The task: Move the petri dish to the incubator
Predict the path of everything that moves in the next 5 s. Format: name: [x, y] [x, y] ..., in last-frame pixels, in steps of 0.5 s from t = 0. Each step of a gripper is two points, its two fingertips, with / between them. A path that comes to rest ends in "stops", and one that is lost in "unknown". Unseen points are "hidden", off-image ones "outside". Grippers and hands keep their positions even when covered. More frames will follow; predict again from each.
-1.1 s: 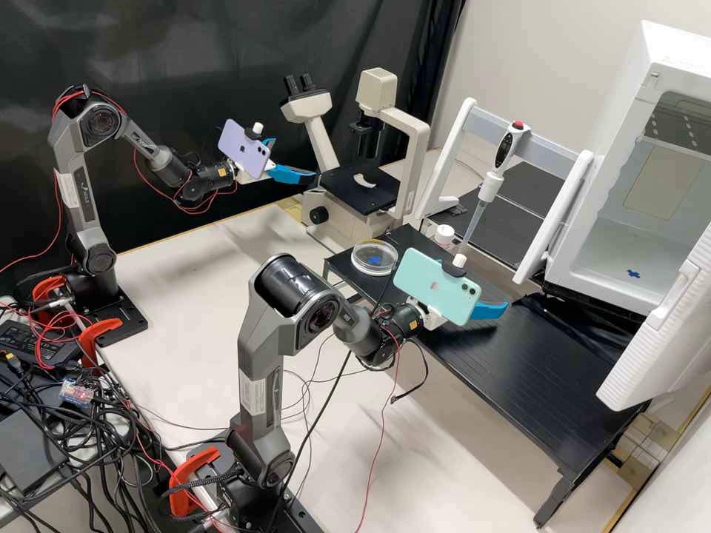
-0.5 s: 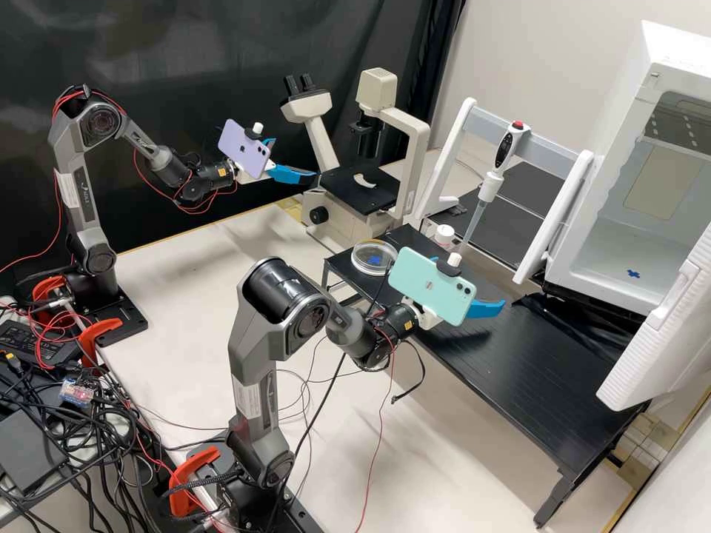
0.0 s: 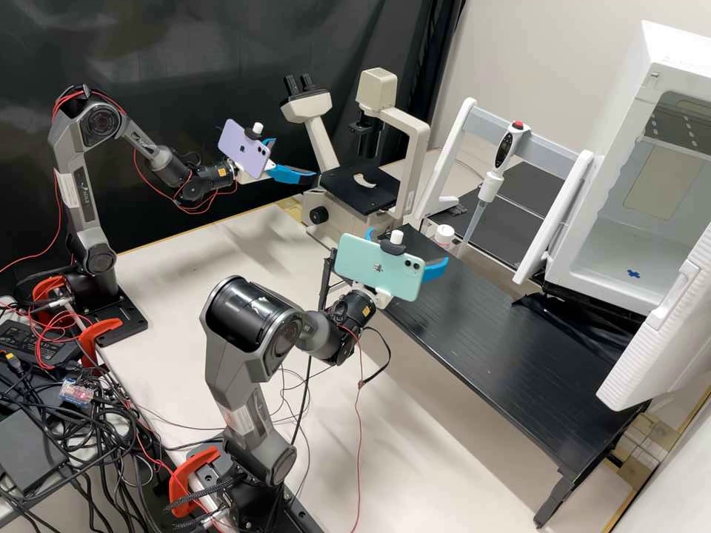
clear petri dish: [374, 258] [374, 258] [374, 258] [374, 258] [379, 259] [403, 266] [426, 274] [492, 280] [587, 285] [631, 281] hidden
robot's right gripper: [449, 263]/[389, 235] [416, 258]/[355, 237] [396, 263]/[363, 253] [397, 263]/[364, 252] [398, 262]/[365, 252] [399, 263]/[366, 252] [420, 273]/[387, 259] [520, 310]/[488, 285] [627, 313]/[594, 282] [664, 293]/[631, 266] [680, 293]/[647, 266]

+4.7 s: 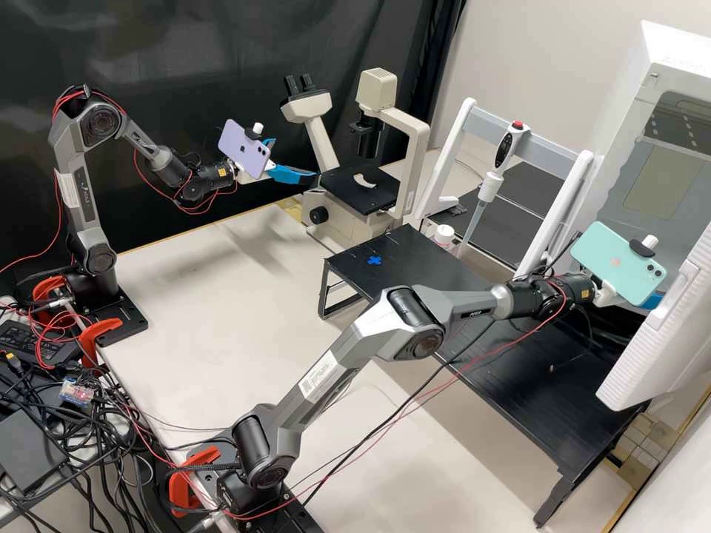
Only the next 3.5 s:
robot's right gripper: [673, 294]/[641, 266] [675, 293]/[643, 266] [660, 290]/[602, 247] [659, 291]/[601, 249] [668, 311]/[610, 264] [639, 312]/[580, 260] [541, 308]/[480, 256] [489, 320]/[431, 265]

